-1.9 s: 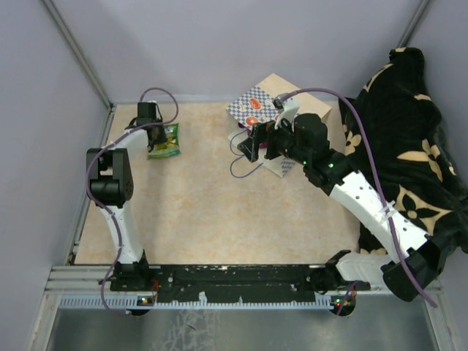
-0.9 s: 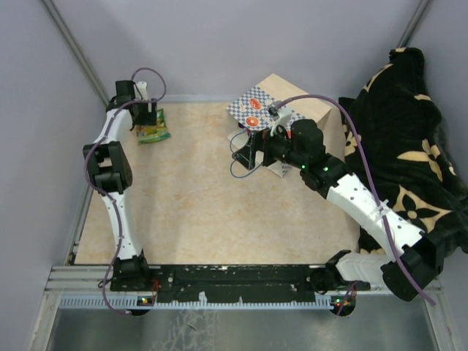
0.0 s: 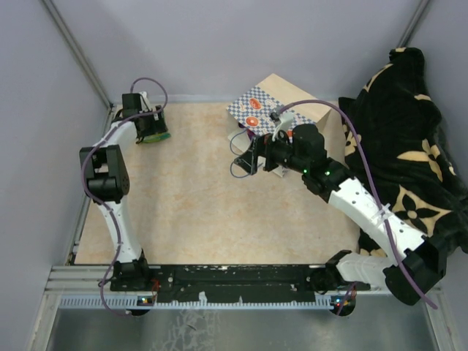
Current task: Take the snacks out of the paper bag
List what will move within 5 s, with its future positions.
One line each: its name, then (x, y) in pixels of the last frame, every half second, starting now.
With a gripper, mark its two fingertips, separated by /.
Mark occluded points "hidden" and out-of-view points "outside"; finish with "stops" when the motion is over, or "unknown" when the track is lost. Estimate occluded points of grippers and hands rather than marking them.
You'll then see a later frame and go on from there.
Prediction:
green and yellow candy packet: (152, 127) (150, 126) (141, 129) (134, 128) (133, 125) (134, 122) stops
robot's left gripper: (149, 134)/(167, 129) (144, 134)/(162, 130) (129, 137)/(148, 131) (120, 138)/(138, 130) (122, 133)/(140, 123) (128, 129)/(146, 119) (157, 121)/(177, 116) (179, 148)/(197, 146) (187, 163)/(203, 161) (208, 164)/(222, 163) (234, 150)/(244, 146)
robot's right gripper: (236, 159)/(256, 151) (236, 166)/(255, 158) (238, 170)/(257, 162) (239, 172)/(258, 163) (240, 175)/(259, 165) (240, 175)/(260, 166) (243, 166)/(263, 158) (227, 151)/(245, 143) (224, 159)/(235, 155) (228, 145)/(229, 145) (235, 138)/(236, 137)

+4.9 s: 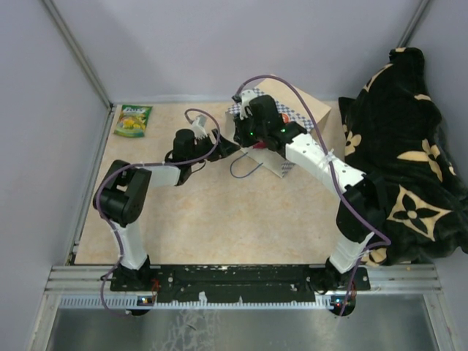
purple candy packet: (260, 132) (262, 132) (265, 132) (268, 130) (268, 132) (262, 138) (233, 165) (208, 192) (207, 194) (207, 194) (206, 181)
robot's left gripper: (230, 151)/(240, 148) (252, 145)/(260, 139) (255, 141)/(263, 134) (264, 135)/(271, 130) (268, 133)/(268, 133) (259, 140)/(259, 140) (235, 167)/(235, 167) (204, 197)/(204, 197) (177, 176)/(201, 175) (190, 195)/(212, 193) (189, 186)/(211, 184)
robot's right gripper: (235, 138)/(236, 138) (238, 132)/(239, 132) (244, 125)/(245, 125) (247, 124)/(248, 123) (251, 123)/(252, 123) (252, 123)/(253, 123) (256, 123)/(257, 122) (244, 128)/(261, 123) (245, 130)/(269, 122) (248, 144)/(271, 137) (248, 150)/(271, 143)

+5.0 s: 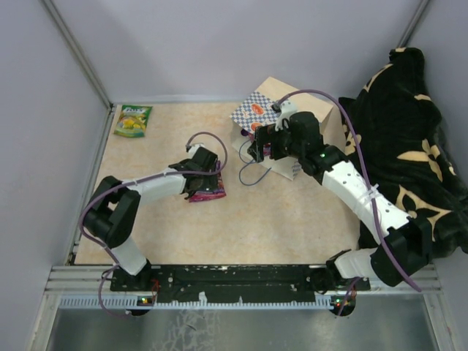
purple candy packet: (206, 181) (176, 165) (164, 159) (164, 159) (163, 159) (158, 159) (149, 159) (141, 159) (134, 159) (130, 159) (126, 160)
robot's left gripper: (190, 186)/(211, 184) (159, 169)/(181, 166) (149, 144)/(172, 145) (171, 144)/(185, 145) (170, 153)/(183, 154) (153, 158)/(166, 158) (141, 161)/(155, 161) (132, 159)/(153, 159) (128, 158)/(148, 160) (120, 153)/(141, 157) (121, 154)/(140, 157)
robot's right gripper: (248, 150)/(271, 143) (245, 150)/(266, 144) (243, 155)/(264, 148) (242, 156)/(263, 149) (244, 158)/(264, 151) (244, 159)/(265, 152) (244, 161)/(264, 154) (244, 165)/(264, 157) (247, 176)/(264, 167) (250, 185)/(265, 175) (252, 190)/(266, 179)

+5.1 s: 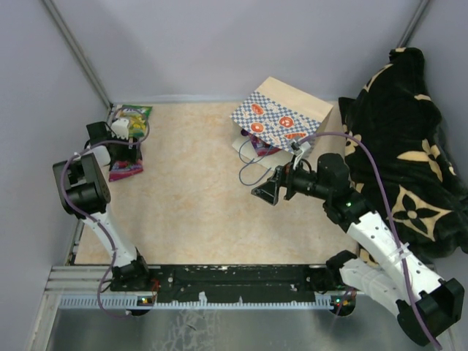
robot's left gripper: (122, 155)/(140, 158) (122, 155)/(138, 160) (121, 154)/(137, 161) (121, 152)/(139, 160) (116, 157)/(137, 161) (119, 165)/(139, 168) (118, 160)/(138, 163) (126, 128)/(150, 131) (187, 159)/(200, 154) (206, 180)/(216, 174) (216, 174)/(225, 168)
robot's right gripper: (252, 190)/(267, 179) (253, 190)/(267, 179) (252, 193)/(267, 183) (253, 195)/(267, 186) (254, 197)/(267, 187) (256, 199)/(269, 189) (254, 198)/(268, 189) (252, 196)/(268, 189) (251, 158)/(272, 152) (235, 158)/(248, 152) (238, 159)/(238, 159)

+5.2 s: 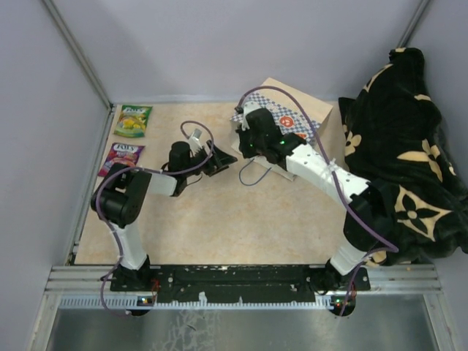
purple candy packet: hidden hidden (264, 137) (257, 156) (233, 178) (217, 185) (215, 184) (215, 184) (215, 184) (213, 184) (195, 179)
robot's left gripper: (229, 166)/(237, 160) (248, 151)/(254, 145) (257, 147)/(259, 145) (253, 157)/(253, 157) (224, 190)/(224, 190) (188, 185)/(201, 183) (205, 176)/(205, 176) (206, 181)/(206, 181) (214, 181)/(231, 183) (214, 192)/(231, 193) (196, 186)/(212, 187)
robot's right gripper: (241, 148)/(241, 148) (247, 136)/(247, 136) (248, 135)/(248, 135) (248, 132)/(248, 132) (247, 130)/(247, 130) (244, 135)/(246, 134) (246, 137)/(249, 136) (248, 143)/(251, 142) (243, 142)/(265, 135) (248, 142)/(271, 135) (245, 146)/(268, 139)

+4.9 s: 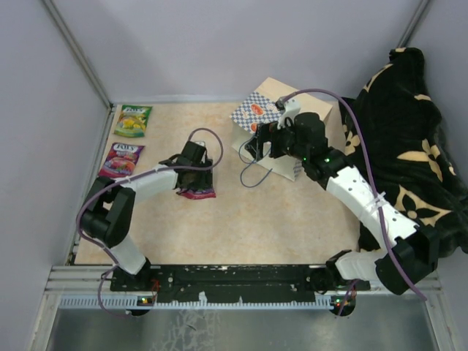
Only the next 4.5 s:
purple candy packet: (197, 179) (182, 175) (169, 171) (161, 168) stops
checkered paper bag: (281, 126) (281, 126) (281, 126) (281, 126) (281, 126) (279, 127) (278, 128) (277, 129) (278, 132) (279, 136)
robot's left gripper: (197, 186)/(212, 186) (181, 182)/(196, 184) (166, 176)/(180, 177) (159, 172)/(174, 176) (169, 128)/(193, 137) (186, 153)/(207, 155) (197, 157)/(212, 156) (237, 161)/(249, 158) (267, 147)/(279, 142) (281, 143)/(297, 142)
robot's right gripper: (246, 146)/(268, 139) (242, 147)/(263, 140) (243, 151)/(262, 143) (242, 152)/(261, 143) (242, 156)/(263, 149) (229, 154)/(246, 148) (229, 154)/(229, 154) (235, 127)/(235, 127) (249, 110)/(249, 110) (253, 106)/(253, 106)

